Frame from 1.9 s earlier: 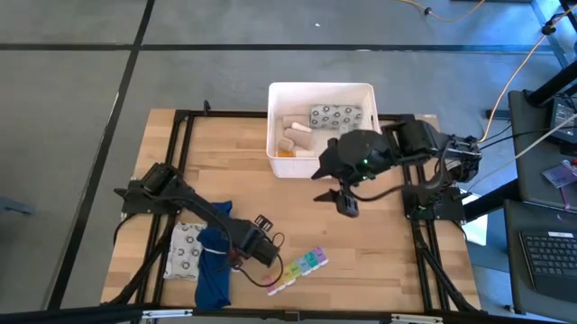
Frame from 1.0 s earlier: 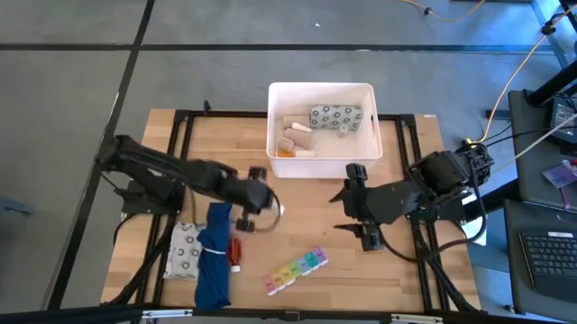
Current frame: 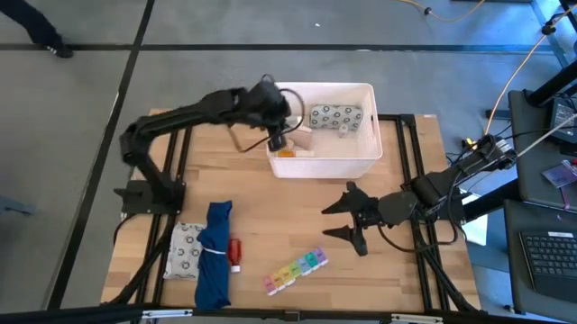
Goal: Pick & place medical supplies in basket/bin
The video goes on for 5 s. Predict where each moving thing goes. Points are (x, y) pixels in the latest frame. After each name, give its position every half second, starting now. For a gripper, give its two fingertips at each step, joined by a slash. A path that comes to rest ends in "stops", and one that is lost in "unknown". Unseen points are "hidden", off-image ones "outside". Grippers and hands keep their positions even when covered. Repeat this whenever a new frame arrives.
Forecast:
white plastic bin: (324, 130) (322, 130) (319, 131) (318, 131) (307, 134) (299, 135) stops
small white roll: (290, 121) (294, 124) (293, 125) (293, 125) (265, 152) stops
grey patterned packet: (336, 117) (336, 118) (335, 120) (335, 120) (325, 124) (317, 133) (316, 140) stops
robot's left gripper: (288, 124)/(288, 126) (286, 126)/(287, 129) (284, 121)/(285, 125) (284, 120)/(286, 128) (288, 95)/(291, 103) (280, 87)/(282, 92) (257, 170)/(258, 172) (239, 233)/(239, 233) (236, 247)/(236, 247) (240, 261)/(235, 265) (243, 265)/(232, 270)

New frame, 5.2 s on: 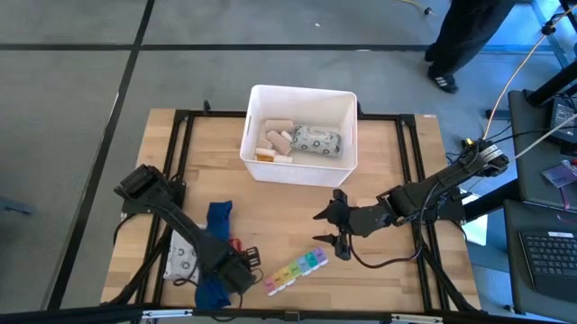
red bottle with white cap: (234, 254) (234, 254) (243, 249) (263, 221) (283, 197) (289, 191) (292, 185) (294, 181) (287, 164) (288, 139) (283, 145)
robot's left gripper: (242, 266)/(232, 269) (244, 267)/(234, 270) (255, 260)/(249, 265) (285, 219)/(284, 227) (295, 190)/(295, 199) (300, 184)/(301, 192) (304, 175)/(306, 184) (304, 173)/(305, 184) (285, 164)/(290, 178) (260, 142)/(267, 156) (254, 145)/(261, 158)
robot's right gripper: (313, 238)/(314, 219) (313, 238)/(314, 219) (313, 238)/(314, 219) (314, 238)/(314, 219) (301, 220)/(306, 208) (295, 192)/(304, 183) (294, 183)/(303, 175) (296, 181)/(300, 177) (294, 173)/(297, 168) (295, 135)/(299, 130) (281, 154)/(284, 150)

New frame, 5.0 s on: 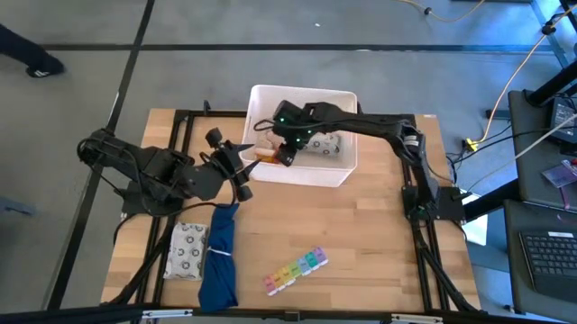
red bottle with white cap: (283, 145) (278, 157) (279, 160) (283, 162) (288, 164) stops
white patterned packet: (186, 251) (186, 251) (186, 251) (186, 251) (186, 251) (186, 251) (186, 251) (186, 251) (184, 247) (188, 232) (213, 215)
robot's left gripper: (254, 145)/(261, 158) (252, 146)/(259, 159) (250, 143)/(258, 155) (240, 169)/(245, 181) (195, 213)/(202, 218) (181, 246)/(188, 249) (174, 249)/(181, 251) (177, 260)/(183, 262) (179, 249)/(183, 251) (189, 230)/(189, 231) (199, 213)/(199, 213)
robot's right gripper: (281, 154)/(284, 150) (282, 160)/(285, 155) (282, 162)/(285, 155) (280, 164)/(285, 153) (274, 140)/(282, 126) (289, 159)/(294, 140) (291, 188)/(293, 166) (295, 203)/(296, 181) (295, 223)/(295, 201) stops

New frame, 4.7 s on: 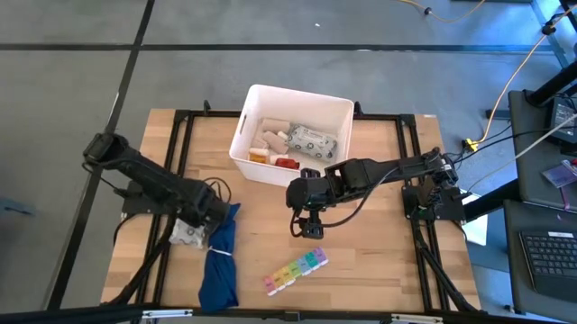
white patterned packet: (191, 224) (228, 210) (257, 198) stops
rolled blue cloth: (220, 258) (227, 263) (233, 267) stops
robot's left gripper: (193, 222)/(193, 222) (215, 196)/(215, 196) (253, 201)/(253, 201) (251, 197)/(252, 197) (239, 195)/(241, 199) (246, 198)/(251, 204) (247, 197)/(250, 200) (247, 200)/(247, 200) (247, 203)/(247, 203) stops
robot's right gripper: (295, 223)/(295, 201) (295, 223)/(295, 201) (293, 226)/(299, 207) (279, 231)/(288, 216) (276, 221)/(287, 213) (280, 205)/(291, 201) (278, 208)/(289, 206) (275, 202)/(285, 200) (266, 210)/(276, 208) stops

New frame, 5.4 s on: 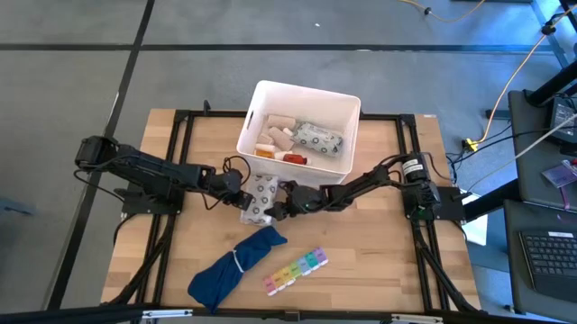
white patterned packet: (260, 200) (261, 200) (261, 200) (260, 203) (249, 195) (249, 152) (272, 94) (285, 89) (278, 107) (278, 118) (279, 128)
robot's left gripper: (244, 204)/(244, 204) (246, 204)/(246, 204) (248, 201)/(250, 202) (238, 191)/(241, 193) (236, 182)/(238, 183) (222, 158)/(221, 160) (218, 156)/(218, 159) (217, 149)/(218, 151) (213, 143)/(215, 145) stops
robot's right gripper: (265, 212)/(274, 209) (264, 210)/(270, 208) (266, 212)/(269, 211) (265, 218)/(268, 215) (253, 215)/(253, 209) (261, 180)/(261, 172) (290, 112)/(292, 104) (305, 107)/(306, 100) (303, 116)/(302, 110) (301, 125)/(299, 117) (304, 123)/(301, 108)

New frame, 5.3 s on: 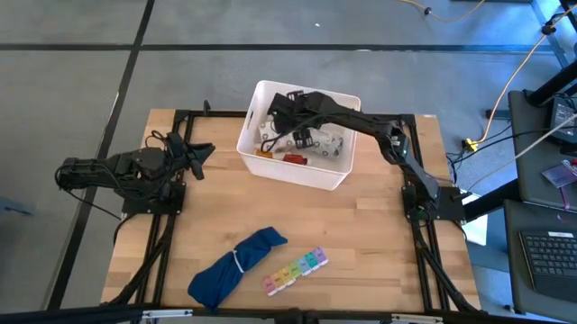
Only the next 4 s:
white patterned packet: (279, 134) (277, 133) (274, 132) (278, 126) (282, 122) stops
robot's left gripper: (214, 145)/(216, 147) (217, 150)/(218, 153) (218, 155)/(219, 158) (218, 156)/(220, 159) (218, 156)/(220, 159) (218, 156)/(220, 159) (218, 157)/(220, 160) (220, 162)/(221, 165) (220, 162)/(221, 165)
robot's right gripper: (298, 129)/(296, 113) (284, 148)/(280, 133) (283, 142)/(279, 128) (278, 121)/(279, 107) (268, 151)/(268, 134) (302, 237)/(293, 220) (309, 253)/(302, 239) (309, 267)/(306, 255) (303, 273)/(298, 259)

